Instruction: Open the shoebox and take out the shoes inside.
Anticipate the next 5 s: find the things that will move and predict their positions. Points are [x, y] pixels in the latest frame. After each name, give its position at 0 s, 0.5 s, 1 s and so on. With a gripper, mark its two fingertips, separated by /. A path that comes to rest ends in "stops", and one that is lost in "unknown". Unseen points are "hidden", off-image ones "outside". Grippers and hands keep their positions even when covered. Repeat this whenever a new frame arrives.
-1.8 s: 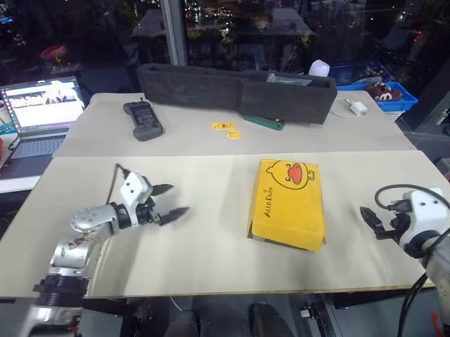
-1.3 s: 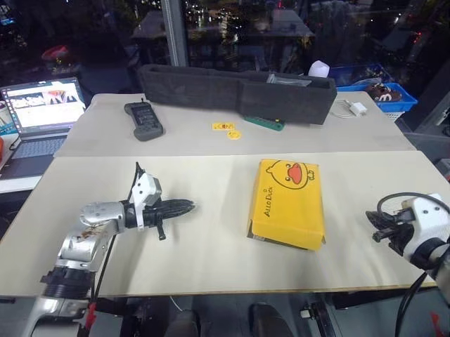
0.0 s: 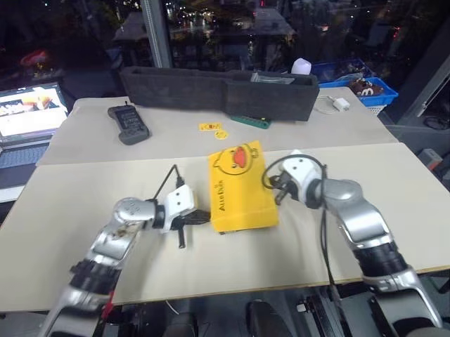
yellow duck shoebox: [242, 188] [216, 205] [218, 207] [219, 206] [220, 206] [221, 206] [221, 206] [211, 201] [183, 194] [166, 191] [174, 202]
left gripper: [212, 214]/[212, 218] [185, 226]/[185, 229] [182, 218]/[182, 221] [176, 219]/[176, 222] [166, 220]/[167, 223] [161, 226]/[161, 228] [172, 235]/[173, 238] [177, 245]/[178, 248] [185, 256]/[186, 260] [187, 253]/[188, 256] [145, 268]/[146, 271]
right gripper: [262, 182]/[262, 178] [240, 198]/[240, 194] [246, 205]/[246, 202] [255, 207]/[255, 205] [269, 213]/[269, 211] [277, 218]/[277, 216] [265, 219]/[265, 217] [241, 202]/[241, 199] [169, 182]/[169, 179] [171, 167]/[171, 164] [213, 173]/[214, 170]

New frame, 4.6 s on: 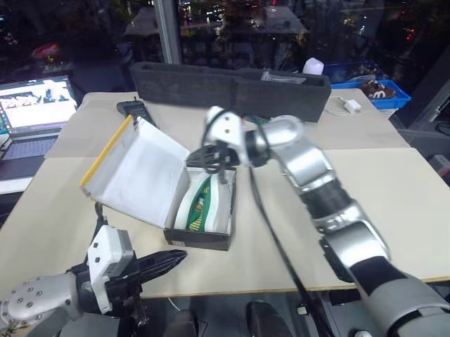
yellow duck shoebox: [166, 191] [176, 204] [176, 204] [176, 204] [176, 204] [176, 204] [176, 204] [176, 204] [176, 204] [176, 204] [167, 203]
green shoe with white sole: [208, 204] [208, 204] [208, 204] [208, 204] [208, 204] [208, 204] [208, 204] [208, 204] [208, 204] [207, 204] [196, 206]
green shoe with white sole: [190, 200] [190, 200] [190, 200] [190, 200] [190, 200] [190, 200] [190, 200] [190, 200] [190, 200] [190, 200] [178, 198]
left gripper: [186, 251]/[187, 254] [134, 272]/[136, 275] [144, 238]/[145, 241] [153, 217]/[154, 220] [156, 218]/[157, 221] [157, 221]/[159, 223] [157, 221]/[158, 223] [157, 220]/[158, 223] [157, 220]/[158, 223] [156, 220]/[157, 223] [160, 217]/[161, 220]
right gripper: [185, 164]/[185, 161] [220, 175]/[221, 173] [224, 195]/[223, 187] [221, 206]/[215, 188] [216, 206]/[198, 191] [215, 209]/[194, 196] [213, 212]/[205, 205] [213, 213]/[207, 207] [216, 213]/[203, 208] [212, 213]/[205, 210] [206, 209]/[200, 203]

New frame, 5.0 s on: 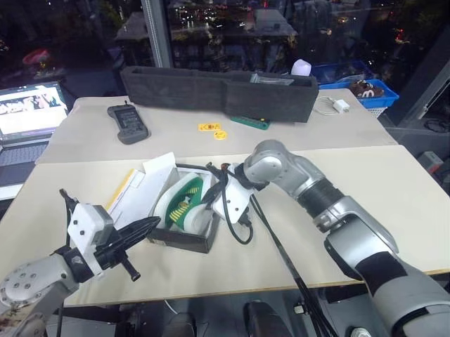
yellow duck shoebox: [167, 203] [171, 199] [175, 198] [176, 197] [176, 197] [176, 197] [175, 197] [173, 197] [173, 182] [181, 176] [189, 178]
green shoe with white sole: [196, 206] [193, 190] [221, 122] [286, 144] [301, 164] stops
green shoe with white sole: [178, 198] [183, 197] [187, 194] [188, 194] [188, 194] [188, 194] [187, 194] [184, 196] [179, 180] [173, 161] [211, 118]
left gripper: [160, 217]/[161, 220] [163, 214]/[164, 217] [166, 214]/[167, 217] [171, 211]/[172, 214] [172, 211]/[174, 213] [172, 212]/[173, 214] [170, 213]/[171, 216] [168, 215]/[169, 219] [167, 215]/[168, 219] [168, 213]/[170, 216] [171, 214]/[173, 217]
right gripper: [206, 209]/[200, 203] [205, 192]/[200, 185] [232, 131]/[232, 123] [283, 152]/[287, 146] [291, 172]/[300, 166] [220, 185]/[218, 168] [182, 195]/[172, 187] [179, 201]/[172, 196] [177, 184]/[169, 178] [173, 160]/[167, 152] [224, 117]/[224, 108]

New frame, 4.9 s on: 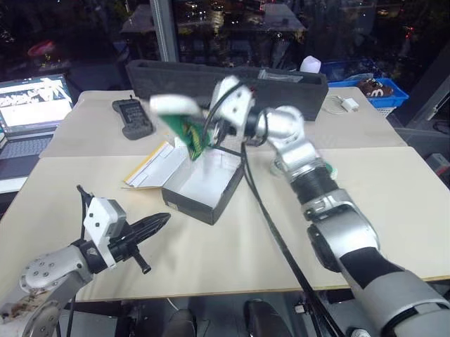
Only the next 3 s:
green shoe with white sole: [183, 121] [325, 103] [318, 176] [303, 180] [299, 180] [306, 184] [309, 186]
left gripper: [169, 213]/[171, 216] [179, 217]/[179, 220] [181, 215]/[182, 218] [181, 215]/[182, 218] [173, 210]/[174, 213] [154, 199]/[156, 202] [124, 185]/[127, 187]
right gripper: [195, 120]/[193, 110] [339, 106]/[345, 101] [330, 176]/[336, 173] [311, 180]/[318, 177] [302, 177]/[309, 175] [319, 173]/[321, 169] [343, 157]/[366, 155]

